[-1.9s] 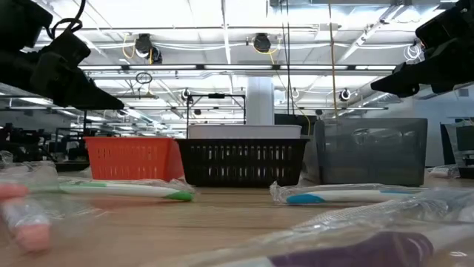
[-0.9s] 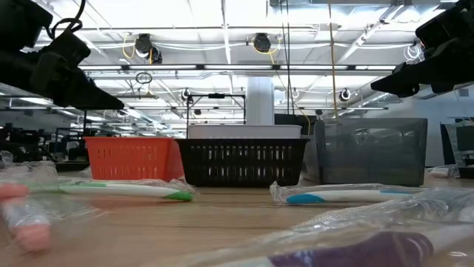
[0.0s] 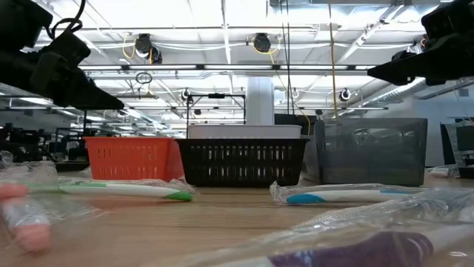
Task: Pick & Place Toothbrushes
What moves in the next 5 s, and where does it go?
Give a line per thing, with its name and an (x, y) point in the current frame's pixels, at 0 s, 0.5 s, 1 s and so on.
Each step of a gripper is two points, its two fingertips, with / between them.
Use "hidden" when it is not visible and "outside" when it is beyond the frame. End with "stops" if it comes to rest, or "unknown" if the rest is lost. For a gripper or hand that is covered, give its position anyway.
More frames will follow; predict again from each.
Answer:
robot's left gripper: (124, 106)/(122, 105) (126, 102)/(124, 100) (128, 95)/(126, 92) (128, 96)/(126, 92) (131, 81)/(130, 76) stops
robot's right gripper: (389, 78)/(369, 83) (385, 54)/(367, 70) (378, 33)/(364, 52) (369, 43)/(360, 62) (343, 70)/(352, 76) (334, 106)/(344, 105) (335, 140)/(345, 140) (332, 163)/(340, 161) (335, 170)/(343, 168) (343, 177)/(351, 175) (345, 179)/(353, 176)

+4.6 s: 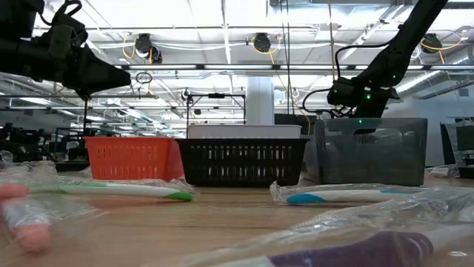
wrapped pink and white toothbrush: hidden hidden hidden hidden hidden (284, 67) (259, 37) (245, 32) stops
robot's left gripper: (132, 82)/(131, 77) (132, 82)/(131, 77) (132, 82)/(131, 77) (132, 82)/(131, 77) (133, 76)/(132, 70) (133, 67)/(133, 61) (141, 42)/(138, 33) (167, 40)/(166, 32) (218, 36)/(220, 28) (232, 19)/(234, 10) (245, 25)/(247, 15)
robot's right gripper: (344, 178)/(352, 176) (345, 179)/(353, 177) (350, 178)/(350, 178) (347, 174)/(348, 174) (323, 131)/(324, 131) (287, 79)/(288, 80) (263, 47)/(263, 48) (249, 50)/(249, 51) stops

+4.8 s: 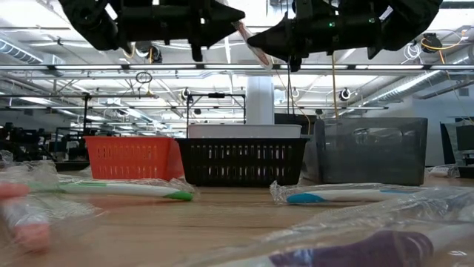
wrapped pink and white toothbrush: (243, 31) (243, 31) (242, 31) (224, 40) (192, 56) (161, 73) (147, 100) (140, 117) (139, 119) hidden hidden
robot's left gripper: (244, 23)/(246, 14) (245, 23)/(246, 13) (246, 16)/(246, 15) (247, 18)/(247, 18) (228, 33)/(228, 33) (175, 68)/(175, 67) (161, 108)/(162, 107) (153, 121)/(155, 119) (151, 122)/(154, 120) (151, 124)/(160, 119) (131, 133)/(140, 132)
robot's right gripper: (249, 52)/(249, 53) (249, 53)/(249, 54) (249, 52)/(249, 53) (248, 50)/(250, 57) (250, 57)/(253, 68) (251, 66)/(255, 78) stops

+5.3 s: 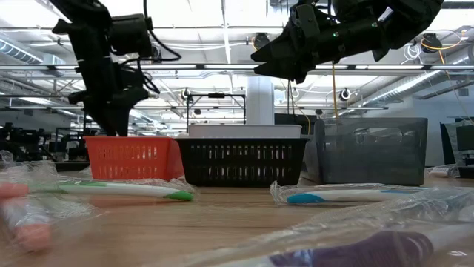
wrapped green and white toothbrush: hidden hidden hidden hidden hidden hidden (145, 111) (176, 76) (206, 42) (225, 36) (240, 37)
robot's left gripper: (115, 137)/(126, 139) (113, 141)/(123, 143) (111, 159)/(122, 160) (108, 173)/(119, 173) (116, 173)/(116, 173) (123, 154)/(123, 154) (151, 106)/(151, 106) (177, 51)/(177, 51) (205, 43)/(205, 43) (240, 36)/(240, 36) (251, 45)/(251, 44)
robot's right gripper: (252, 67)/(255, 79) (252, 67)/(255, 79) (252, 67)/(255, 79) (252, 67)/(255, 79) (252, 67)/(255, 79) (252, 67)/(255, 79) (251, 63)/(255, 77) (248, 44)/(252, 60) (249, 27)/(252, 45) (249, 26)/(252, 45) (249, 34)/(251, 45)

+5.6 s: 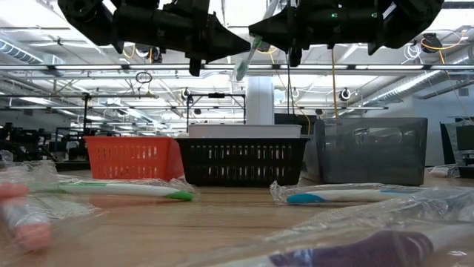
wrapped green and white toothbrush: (258, 38) (272, 43) (305, 63) (340, 87) (359, 103) (365, 110) hidden hidden hidden hidden hidden
robot's left gripper: (250, 45)/(251, 45) (240, 47)/(242, 41) (232, 62)/(234, 58) (232, 62)/(234, 58) (231, 64)/(233, 59) stops
robot's right gripper: (250, 40)/(250, 41) (261, 42)/(261, 43) (294, 61)/(294, 62) (331, 104)/(332, 105) (344, 116)/(344, 117) (349, 125)/(349, 126) (349, 126)/(353, 132) (350, 114)/(352, 122) (387, 107)/(387, 113) (407, 127)/(413, 128) (419, 139)/(427, 137)

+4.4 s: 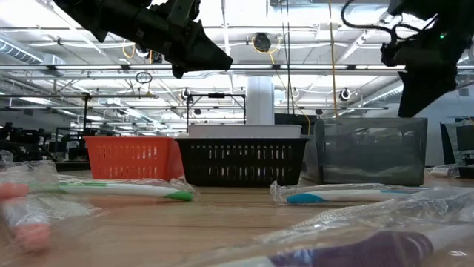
wrapped grey and white toothbrush: (437, 172) (437, 172) (437, 172) (437, 172) (435, 172) (432, 171) (423, 164) (375, 136) (323, 85) (291, 41) (273, 17)
robot's left gripper: (230, 66)/(232, 62) (230, 66)/(232, 62) (230, 66)/(232, 62) (230, 67)/(232, 62) (230, 67)/(232, 62) (230, 66)/(232, 62) (230, 66)/(232, 62) (231, 65)/(233, 60) (233, 60)/(235, 55) (239, 33)/(241, 26) (242, 3)/outside
robot's right gripper: (403, 126)/(407, 127) (419, 137)/(427, 135) (409, 153)/(417, 151) (409, 166)/(418, 165) (413, 180)/(421, 179) (419, 181)/(421, 181) (411, 170)/(412, 170) (371, 139)/(371, 139) (321, 89)/(321, 89) (290, 41)/(290, 41) (272, 21)/(272, 21)

